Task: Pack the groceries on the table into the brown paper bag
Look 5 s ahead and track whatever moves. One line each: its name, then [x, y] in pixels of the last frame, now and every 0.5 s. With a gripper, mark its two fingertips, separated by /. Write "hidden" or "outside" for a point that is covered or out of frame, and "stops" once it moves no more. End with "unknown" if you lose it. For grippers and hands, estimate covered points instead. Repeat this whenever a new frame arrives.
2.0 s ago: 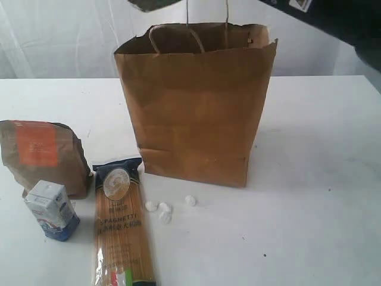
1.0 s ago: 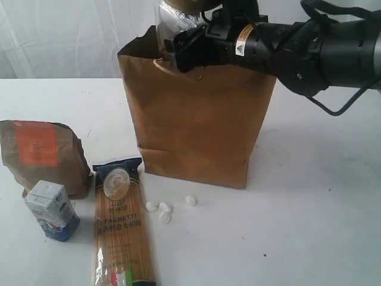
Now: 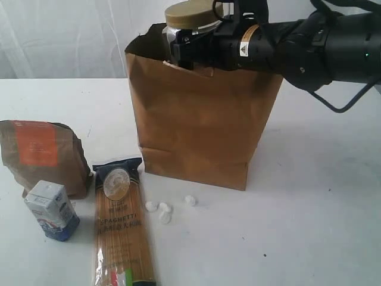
clear jar with gold lid: [194, 41] [185, 43] hidden hidden hidden hidden hidden hidden hidden hidden hidden
robot's right gripper: [174, 49]/[226, 44] [172, 37]/[225, 40] [175, 29]/[228, 33] [180, 21]/[235, 31] outside/[239, 6] outside [308, 29]/[318, 26] outside outside outside outside

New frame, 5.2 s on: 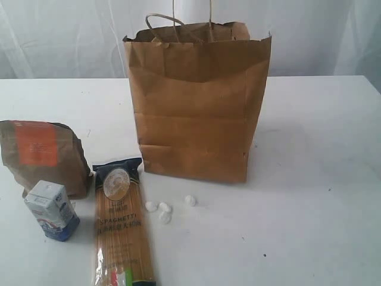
robot's left gripper: outside outside outside outside outside/[8, 116] [22, 71]/[39, 107] [45, 91]/[47, 97] [40, 83]/[43, 89] [37, 81]/[57, 111] [22, 103]/[29, 141] [41, 131]/[37, 168]

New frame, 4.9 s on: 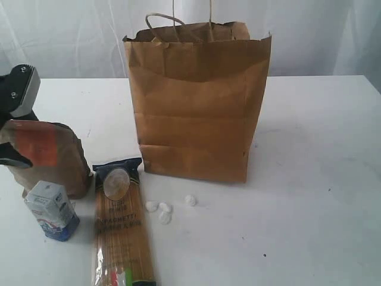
brown pouch with orange label: [46, 159] [51, 156] [43, 114] [49, 39] hidden hidden [179, 12] [190, 29] [201, 43] hidden hidden
robot's left gripper: [38, 129]/[33, 167] [54, 133]/[55, 160] [49, 126]/[50, 137] outside outside outside outside [186, 29]/[188, 31] [188, 28]/[197, 35] [190, 30]/[199, 37] [185, 11]/[194, 21]

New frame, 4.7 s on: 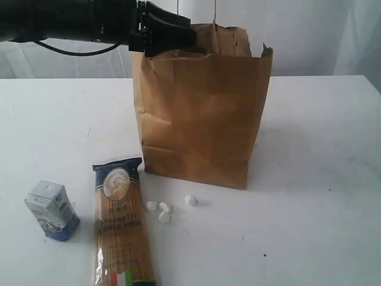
small white and blue carton: [52, 211] [52, 211] [52, 211] [52, 211] [52, 211] [52, 211] [52, 211] [52, 211] [56, 212] [28, 130] hidden
robot's left gripper: [190, 29]/[199, 37] [157, 8]/[166, 19] outside outside outside outside outside [4, 167]/[40, 178] [42, 189]/[75, 197] [25, 142]/[51, 154] outside

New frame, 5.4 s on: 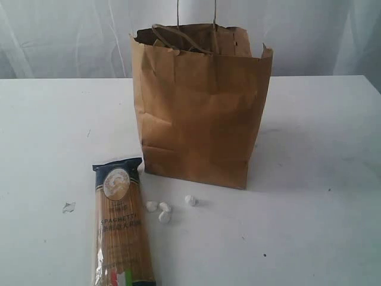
robot's left gripper: outside outside [168, 19]/[179, 20] [169, 39]/[180, 38] outside outside outside outside outside outside outside

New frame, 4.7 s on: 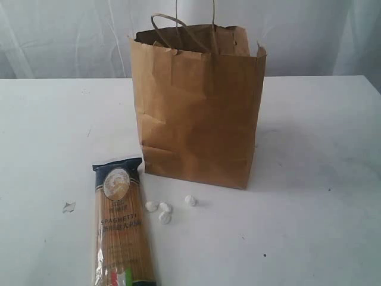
robot's right gripper: outside [374, 69]/[374, 69] outside [366, 236]/[366, 236] [222, 192]/[222, 192] [127, 221]/[159, 201] [82, 198]/[131, 177] [80, 187]/[128, 167] [93, 201]/[141, 187] [98, 207]/[141, 196] [93, 211]/[111, 205]

